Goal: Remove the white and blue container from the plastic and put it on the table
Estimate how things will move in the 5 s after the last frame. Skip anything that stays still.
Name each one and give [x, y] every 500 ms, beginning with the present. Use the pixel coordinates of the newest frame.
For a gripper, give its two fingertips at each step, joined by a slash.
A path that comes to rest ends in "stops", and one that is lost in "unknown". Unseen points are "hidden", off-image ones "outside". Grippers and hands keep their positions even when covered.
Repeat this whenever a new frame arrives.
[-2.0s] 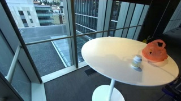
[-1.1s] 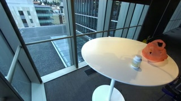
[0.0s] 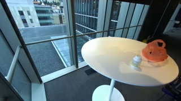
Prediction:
gripper: outside/[176, 28] [177, 31]/[172, 34] [176, 31]/[171, 34] [167, 31]/[163, 36] [161, 36]/[157, 41] [163, 40]/[159, 44] [161, 43]/[157, 47] [161, 47]/[157, 51] [166, 49]/[161, 53] [166, 52]/[161, 55] [164, 52]/[159, 55]

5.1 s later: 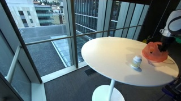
gripper: [164, 52]/[158, 55] [163, 52]/[156, 54] [161, 52]/[154, 54] [160, 52]/[155, 53] [161, 47]/[156, 49] [163, 45]/[158, 47] [164, 43]/[160, 45] [162, 50]/[158, 52] [161, 55]/[157, 58] [161, 54]/[157, 57] [161, 47]/[157, 50]

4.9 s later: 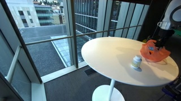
white and blue container: [152, 49] [151, 40] [145, 38] [141, 40] [143, 47] [144, 53] [144, 56] [144, 59] [145, 62] stops
gripper: [161, 49]/[157, 51] [160, 41]/[156, 43] [153, 38]/[150, 40] [149, 41]/[146, 43] [151, 47]/[148, 50] [152, 53]/[150, 57] [151, 56]/[149, 60] [151, 58]/[149, 62] [152, 55]/[150, 60] [157, 46]/[153, 50] [168, 38]/[162, 40]

